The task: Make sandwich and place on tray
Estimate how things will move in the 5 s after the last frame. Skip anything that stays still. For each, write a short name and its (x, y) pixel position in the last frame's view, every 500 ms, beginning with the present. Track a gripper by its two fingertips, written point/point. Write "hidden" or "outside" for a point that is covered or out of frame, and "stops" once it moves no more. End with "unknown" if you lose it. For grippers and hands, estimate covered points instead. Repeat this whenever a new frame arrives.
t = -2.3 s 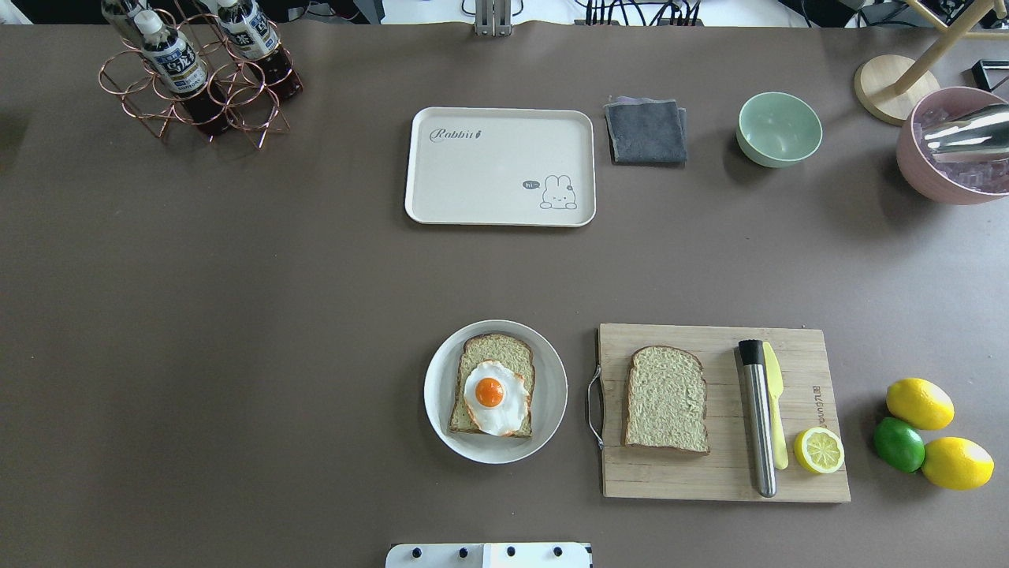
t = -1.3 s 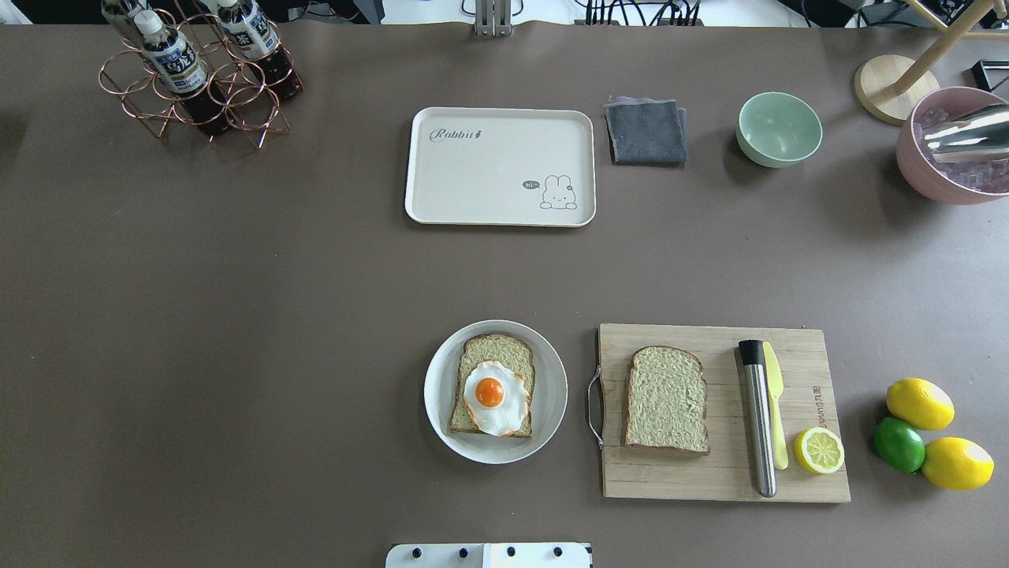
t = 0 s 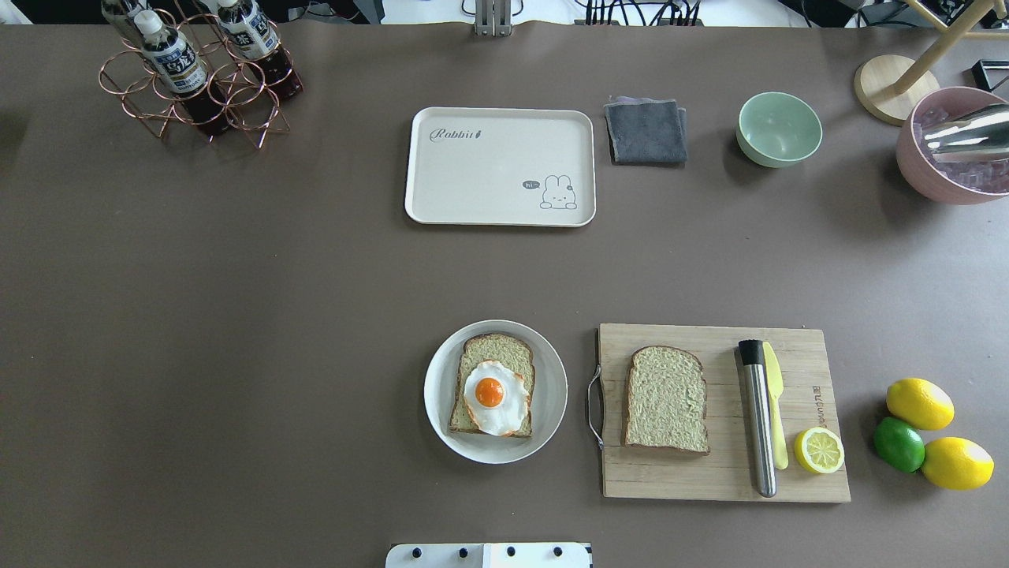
robot's left gripper: outside outside outside outside outside outside outside outside outside (16, 70)/(60, 97) (23, 86)/(73, 97)
robot's right gripper: outside outside outside outside outside outside outside outside (926, 149)/(989, 154) (746, 183)/(807, 190) (699, 222)/(760, 232)

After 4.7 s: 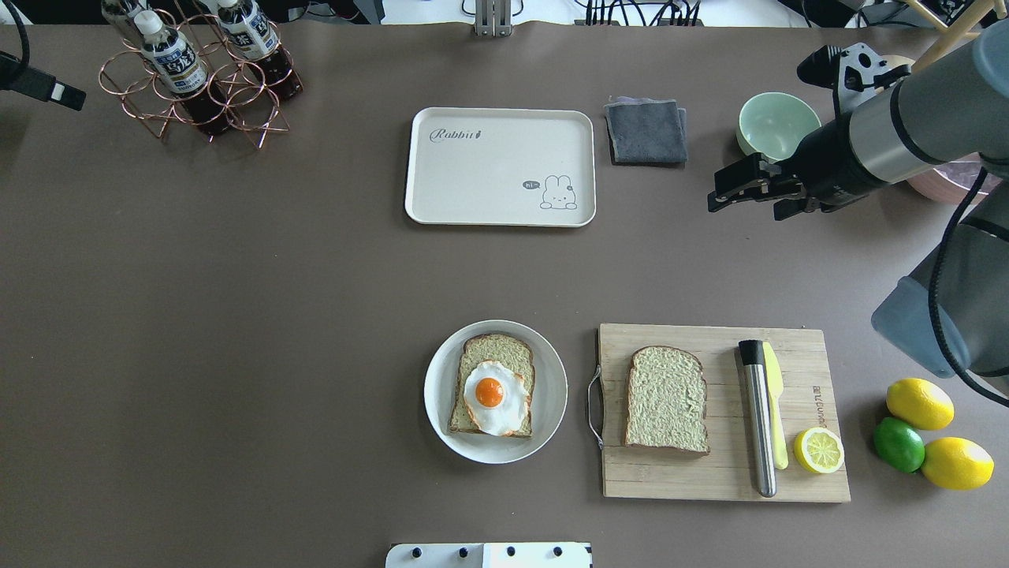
plain bread slice: (667, 401) (667, 401) (667, 401) (667, 401) (667, 401) (667, 401) (667, 401) (667, 401) (660, 401) (652, 393) (640, 374)
robot's left gripper: (25, 78)/(71, 100) (22, 84)/(72, 94) (38, 95)/(90, 98) (60, 102)/(115, 101) (63, 100)/(119, 99) (65, 98)/(120, 97) (67, 95)/(123, 94) (71, 93)/(126, 93) (73, 93)/(128, 93) (77, 93)/(132, 93) (83, 88)/(138, 88)
robot's right gripper: (711, 205)/(772, 213) (698, 228)/(760, 239) (673, 273)/(734, 284) (684, 326)/(741, 337) (663, 378)/(721, 384) (672, 394)/(728, 399) (674, 397)/(723, 401) (676, 398)/(717, 402) (687, 399)/(696, 400) (685, 396)/(687, 396) (676, 366)/(677, 366)

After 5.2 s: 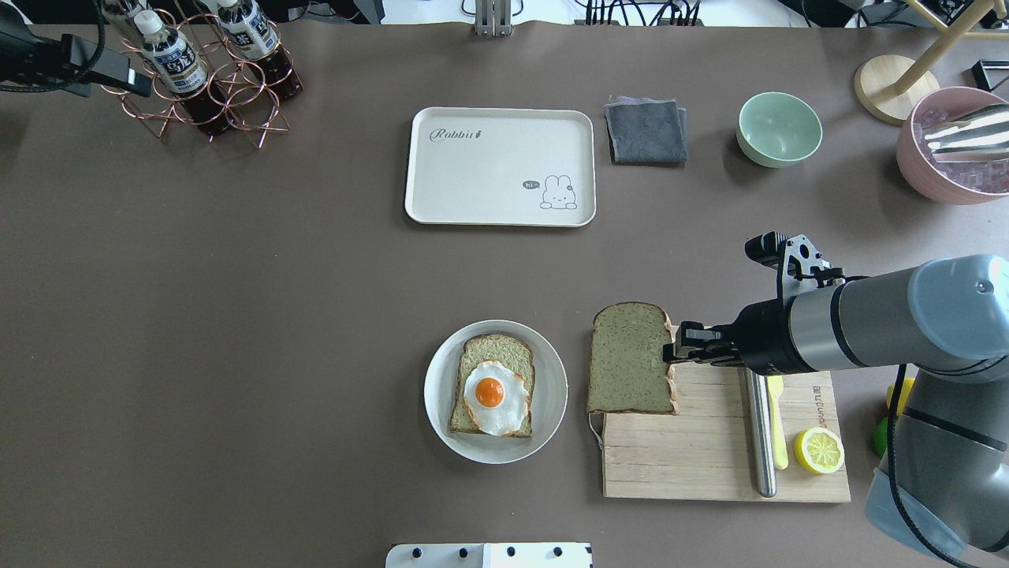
plain bread slice: (632, 360) (584, 342) (531, 363) (504, 377) (497, 383) stops
robot's left gripper: (84, 87)/(139, 87) (85, 89)/(140, 89) (86, 89)/(141, 89) (89, 88)/(144, 87) (94, 90)/(149, 89) (95, 90)/(150, 89) (95, 90)/(150, 89) (96, 90)/(150, 89) (113, 89)/(168, 87) (197, 122)/(253, 113) (271, 178)/(327, 164)
robot's right gripper: (664, 354)/(665, 354) (621, 336)/(622, 337) (571, 358)/(572, 358) (538, 374)/(540, 375) (534, 383)/(535, 384) (528, 386)/(529, 387) (530, 387)/(532, 387) (520, 369)/(548, 384) (549, 306)/(586, 332) (632, 221)/(670, 248) (744, 201)/(793, 210)

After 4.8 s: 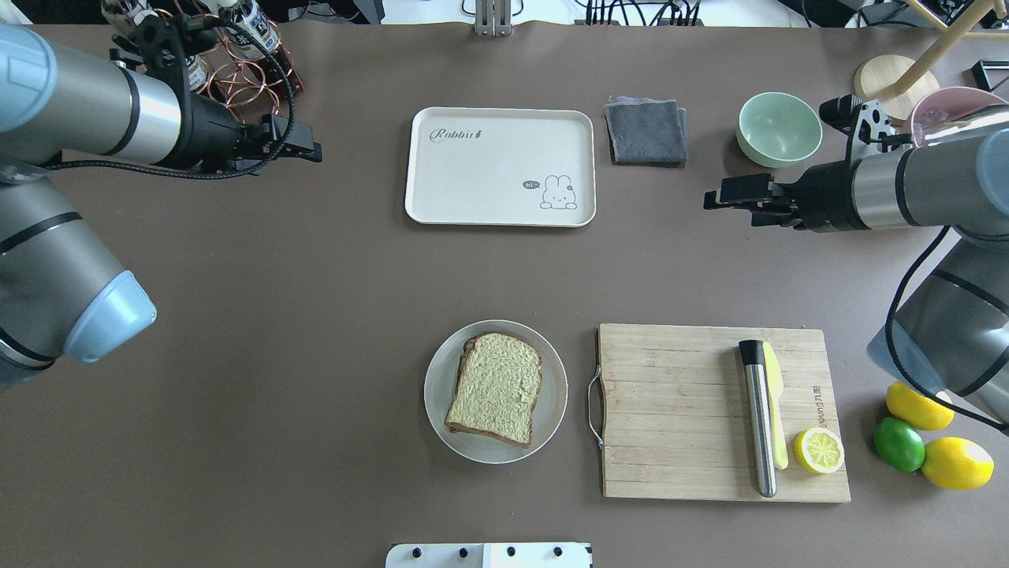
robot's left gripper: (249, 161)/(305, 149) (297, 206)/(353, 192) (345, 290)/(401, 279) (385, 371)/(439, 367) (394, 384)/(438, 383) (411, 382)/(446, 381) (418, 378)/(447, 377) (419, 378)/(443, 377) (420, 382)/(442, 381) (422, 384)/(441, 383) (431, 383)/(436, 383)
robot's right gripper: (706, 202)/(750, 218) (808, 195)/(862, 198) (949, 183)/outside outside outside outside outside stops

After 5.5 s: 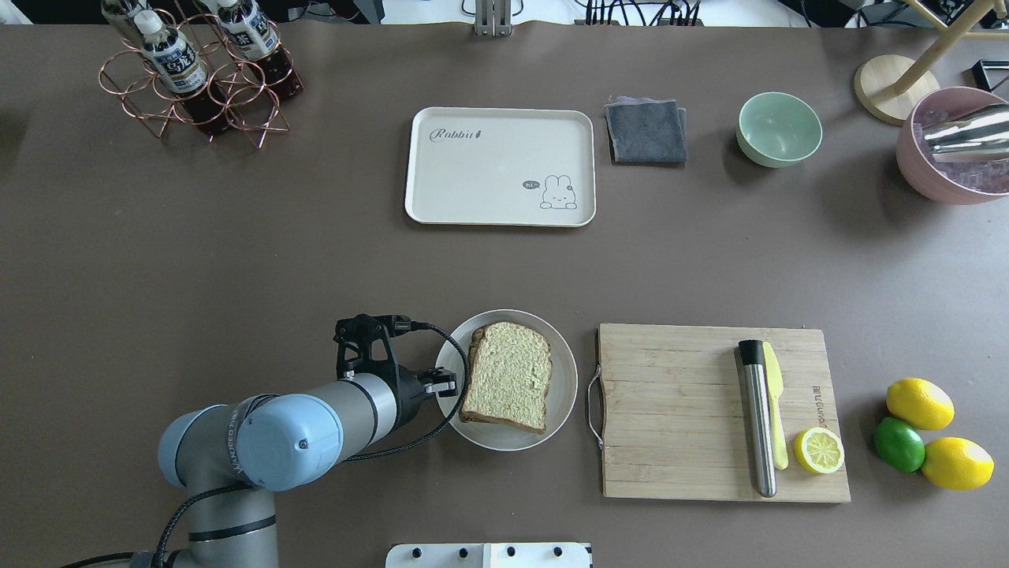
plain bread slice: (508, 377) (519, 352) (533, 315) (536, 272) (537, 206) (528, 145) (516, 135) (513, 141) (513, 149) stops
round white plate: (506, 380) (518, 357) (532, 321) (534, 279) (534, 212) (523, 152) (510, 140) (507, 146) (506, 154) stops
bread slice with egg topping: (504, 376) (515, 353) (527, 319) (529, 279) (530, 213) (520, 155) (508, 143) (505, 148) (505, 156) stops
fried egg: hidden hidden hidden (534, 276) (537, 218) (526, 158) (516, 146) (513, 151) (511, 159) stops
robot's left gripper: (436, 374)/(438, 374) (440, 358)/(442, 357) (462, 329)/(464, 329) (462, 302)/(464, 301) (467, 239)/(469, 238) (463, 184)/(465, 183) (455, 166)/(456, 165) (453, 175)/(454, 173) (441, 182)/(456, 172) (415, 169)/(457, 142) (365, 164)/(415, 145)

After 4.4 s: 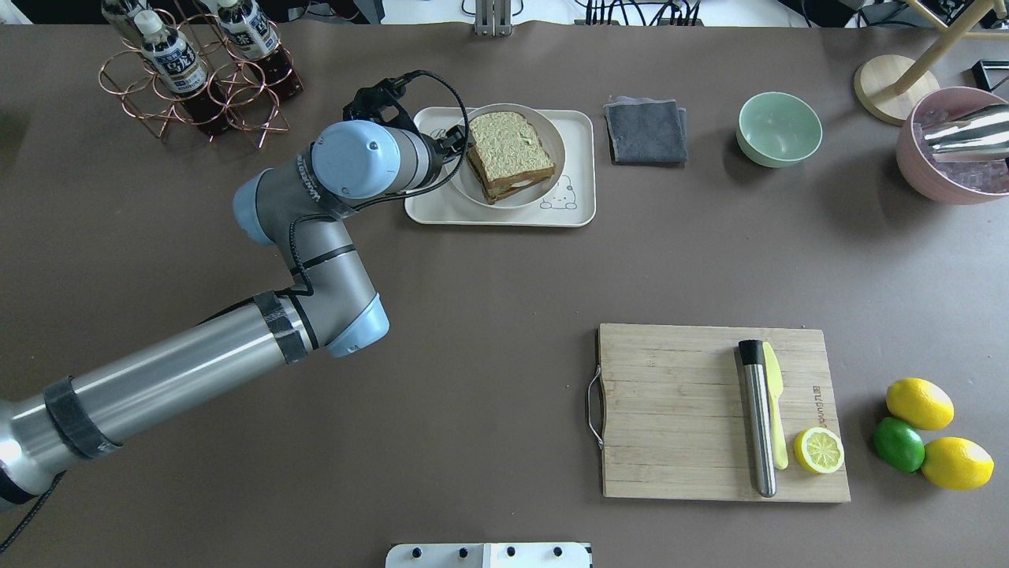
robot's left gripper: (424, 173)/(460, 149) (373, 163)/(422, 141) (307, 152)/(361, 146) (239, 150)/(293, 148) (76, 113)/(132, 125) outside outside outside outside stops

